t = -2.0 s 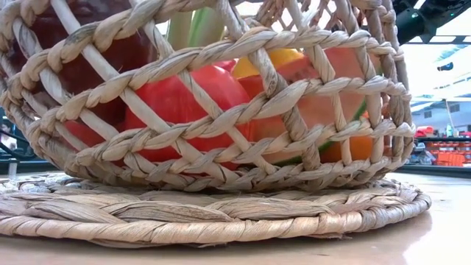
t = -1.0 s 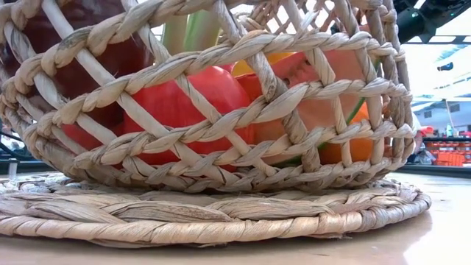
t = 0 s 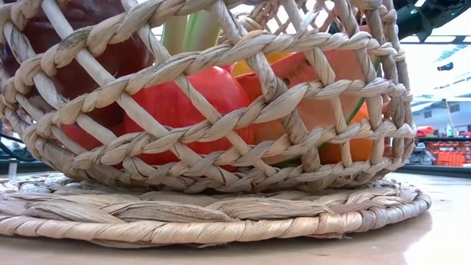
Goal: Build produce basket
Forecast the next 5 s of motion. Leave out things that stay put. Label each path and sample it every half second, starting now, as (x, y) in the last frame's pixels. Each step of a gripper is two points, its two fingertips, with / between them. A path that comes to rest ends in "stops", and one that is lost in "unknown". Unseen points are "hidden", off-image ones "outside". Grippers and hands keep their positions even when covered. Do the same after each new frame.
black robot gripper: (318, 43)/(353, 78) (315, 35)/(350, 65) (312, 28)/(347, 53) (309, 28)/(344, 48) (311, 58)/(340, 75) (312, 87)/(336, 101) (316, 99)/(338, 112) (321, 99)/(343, 112) (335, 97)/(355, 110) (354, 87)/(372, 103) (359, 88)/(377, 104)

